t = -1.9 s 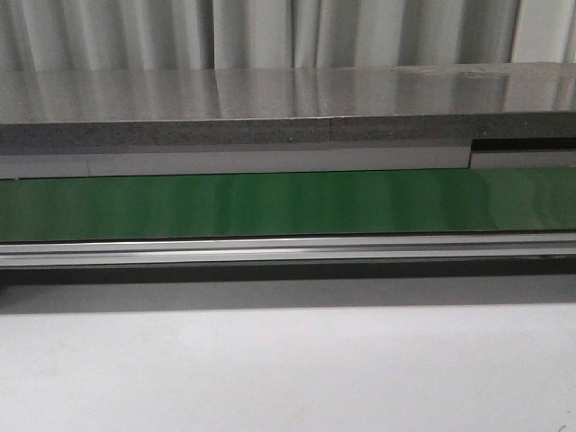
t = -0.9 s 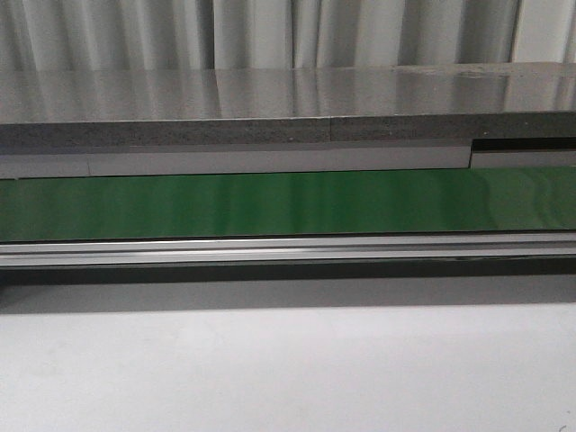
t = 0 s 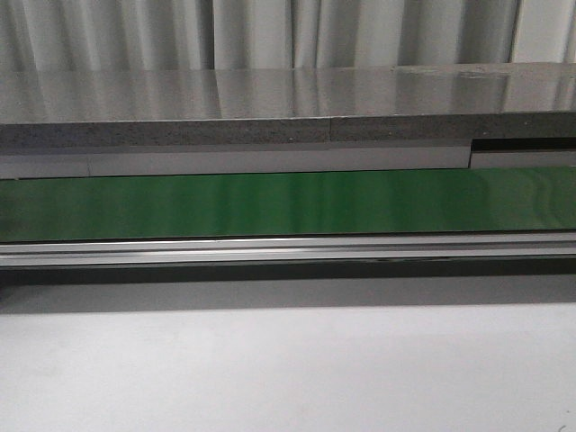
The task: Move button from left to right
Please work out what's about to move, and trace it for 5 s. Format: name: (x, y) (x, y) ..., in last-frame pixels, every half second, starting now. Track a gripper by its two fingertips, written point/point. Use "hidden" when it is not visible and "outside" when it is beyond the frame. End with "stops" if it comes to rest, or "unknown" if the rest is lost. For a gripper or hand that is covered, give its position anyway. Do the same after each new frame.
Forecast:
black push button with yellow cap: hidden hidden (2, 186) (13, 192) (44, 196) (82, 195) (122, 195) (162, 193) (204, 193) (244, 192) (283, 192)
robot's left gripper: outside outside outside/(15, 176) outside outside outside outside outside stops

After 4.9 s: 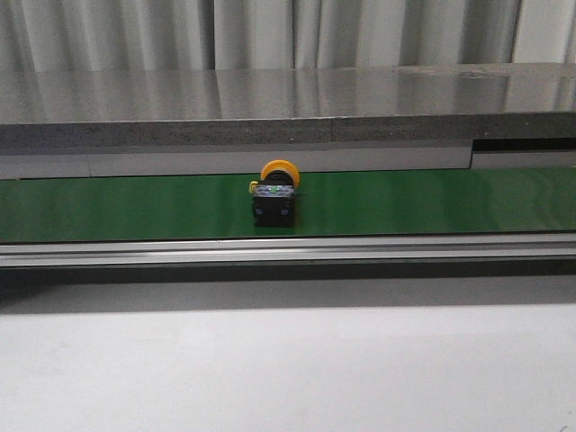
black push button with yellow cap: (275, 192) (316, 191) (356, 190) (394, 189) (433, 188) (454, 189) (473, 149) hidden hidden hidden hidden
robot's right gripper: outside outside outside (444, 122)/(505, 128) (413, 174)/(465, 168) (428, 211)/(461, 205) (448, 171)/(483, 165) outside outside outside outside

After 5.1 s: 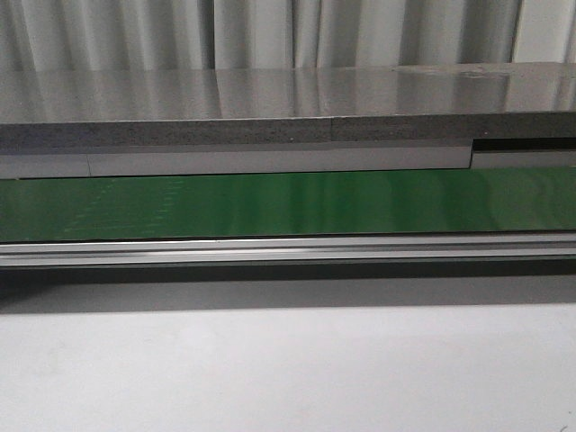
robot's right gripper: outside outside outside outside (559, 47)/outside outside outside outside stops

